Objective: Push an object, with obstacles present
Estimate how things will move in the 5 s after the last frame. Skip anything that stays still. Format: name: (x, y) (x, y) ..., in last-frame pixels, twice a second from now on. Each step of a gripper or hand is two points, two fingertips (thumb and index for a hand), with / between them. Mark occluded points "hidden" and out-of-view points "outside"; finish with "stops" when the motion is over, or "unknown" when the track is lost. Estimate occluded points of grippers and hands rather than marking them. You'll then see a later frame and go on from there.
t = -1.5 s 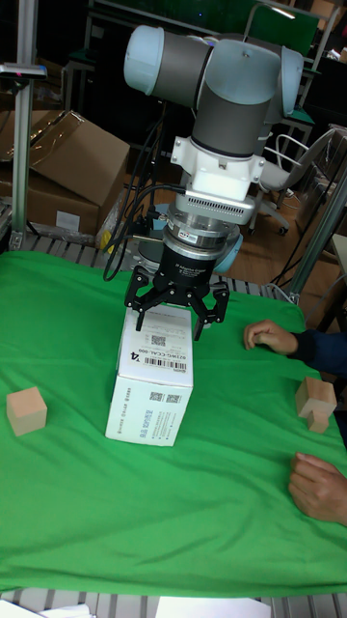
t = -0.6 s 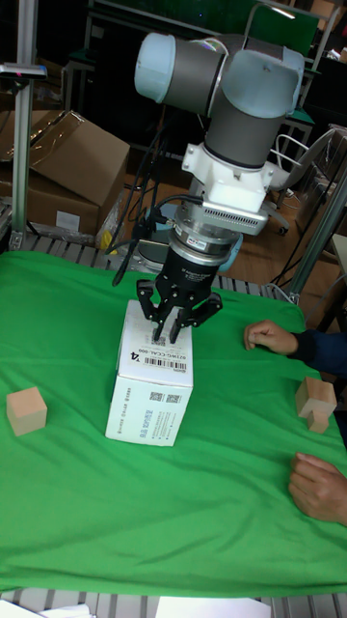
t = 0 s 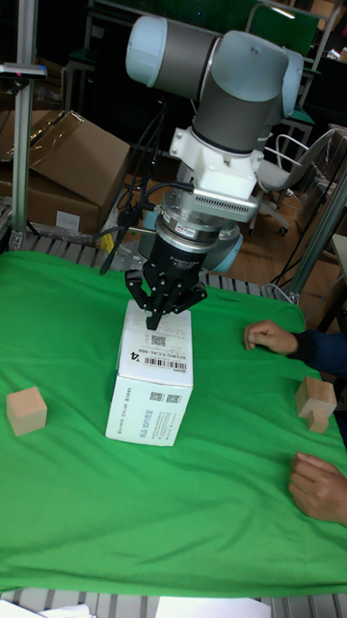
wooden cube: (27, 411) (27, 411) (27, 411) (27, 411) (27, 411) (27, 411) (27, 411) (27, 411) (26, 409) (25, 406) (24, 403)
black two-finger gripper: (150, 329)/(154, 330) (149, 329)/(153, 330) (147, 329)/(152, 330) (146, 329)/(151, 330) (119, 323)/(124, 324) (92, 317)/(97, 318) (56, 336)/(61, 336) (41, 335)/(46, 336) (32, 343)/(37, 344) (24, 352)/(29, 353) (17, 362)/(22, 362)
human hand on the right: (298, 455)/(293, 466) (298, 455)/(293, 466) (298, 455)/(293, 466) (298, 455)/(293, 466) (298, 455)/(293, 466) (298, 455)/(293, 466) (298, 455)/(293, 466) (289, 447)/(268, 454) (235, 444)/(213, 449) (171, 442)/(149, 447) (106, 440)/(85, 444)

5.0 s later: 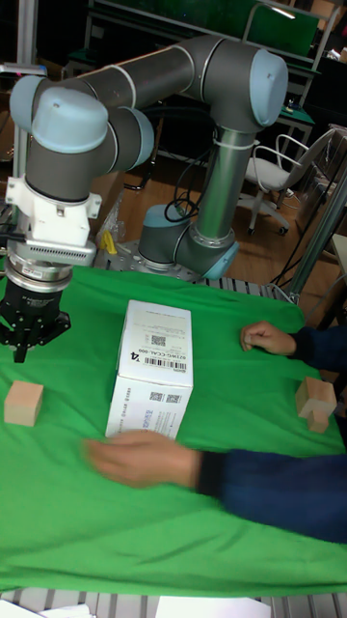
black two-finger gripper: (17, 362)/(22, 362) (15, 363)/(27, 364) (14, 365)/(31, 365) (12, 367)/(35, 366) (10, 369)/(32, 368) (7, 371)/(30, 370) (5, 373)/(27, 372) (3, 373)/(26, 372) (2, 373)/(25, 373) (1, 382)/(24, 378) (1, 392)/(23, 382)
human hand on the right: (106, 440)/(85, 444) (177, 443)/(160, 449) (249, 445)/(236, 455) (306, 447)/(296, 459) stops

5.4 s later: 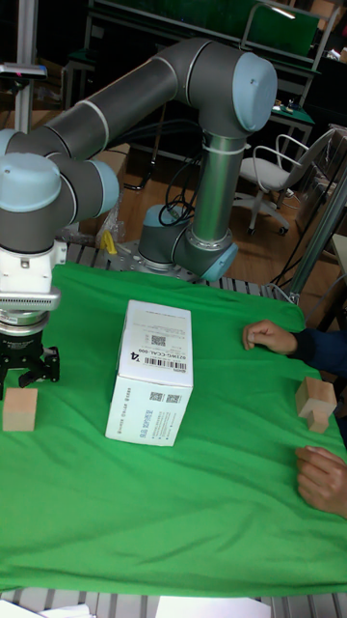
wooden cube: (20, 409) (19, 412) (20, 415) (21, 419) (21, 424) (22, 430) (21, 433) (20, 436) (25, 443) (34, 454) (42, 464)
black two-finger gripper: (1, 399)/(22, 386) (1, 392)/(22, 390) (3, 399)/(26, 397) (6, 406)/(29, 404) (6, 411)/(29, 408) (7, 417)/(29, 412) (7, 421)/(29, 416) (6, 425)/(28, 419) (14, 430)/(36, 424) (26, 436)/(49, 431) (39, 443)/(62, 437)

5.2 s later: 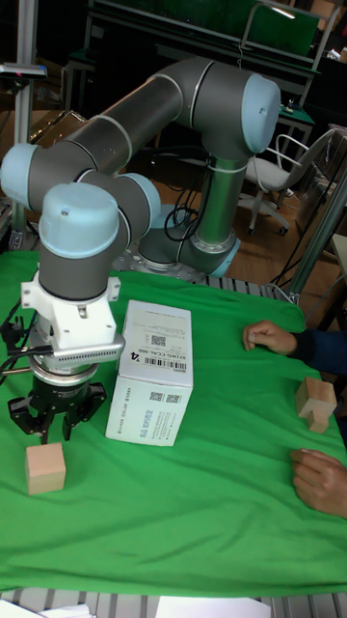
wooden cube: (46, 469) (46, 469) (46, 468) (46, 468) (46, 467) (50, 469) (60, 474) (70, 478) (91, 481) (111, 484) (122, 486)
black two-finger gripper: (44, 445)/(67, 440) (22, 442)/(44, 435) (9, 443)/(30, 435) (11, 450)/(30, 439) (14, 457)/(30, 444) (20, 464)/(34, 449) (33, 471)/(47, 454) (46, 477)/(59, 459) (67, 479)/(79, 461) (88, 480)/(100, 462) (99, 480)/(110, 462)
human hand on the right: (301, 450)/(293, 462) (301, 450)/(293, 462) (301, 450)/(293, 462) (301, 450)/(293, 462) (301, 450)/(293, 462) (302, 450)/(294, 462) (303, 450)/(295, 462) (304, 450)/(296, 462) (321, 465)/(314, 474) (339, 480)/(332, 486) outside

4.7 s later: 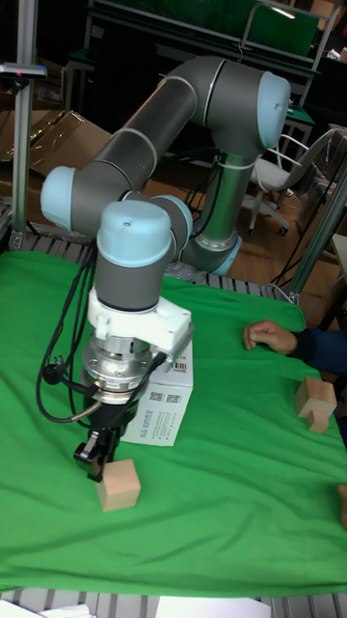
wooden cube: (119, 486) (125, 486) (130, 486) (134, 487) (142, 487) (159, 488) (176, 489) (191, 487) (202, 485) (205, 482) (205, 482)
black two-finger gripper: (96, 481)/(108, 463) (100, 480)/(112, 462) (105, 479)/(116, 462) (109, 479)/(119, 461) (119, 480)/(127, 462) (137, 482)/(145, 464) (155, 484)/(163, 466) (170, 480)/(179, 462) (183, 474)/(191, 457) (188, 469)/(197, 452) (181, 459)/(193, 448)

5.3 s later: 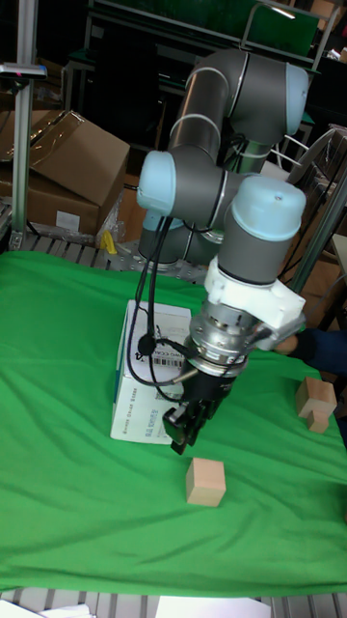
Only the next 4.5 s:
black two-finger gripper: (178, 453)/(190, 445) (168, 453)/(180, 448) (165, 454)/(178, 452) (174, 463)/(188, 461) (186, 480)/(201, 479) (197, 497)/(214, 496) (198, 504)/(215, 503) (198, 510)/(215, 510) (200, 509)/(215, 508) (202, 505)/(215, 505)

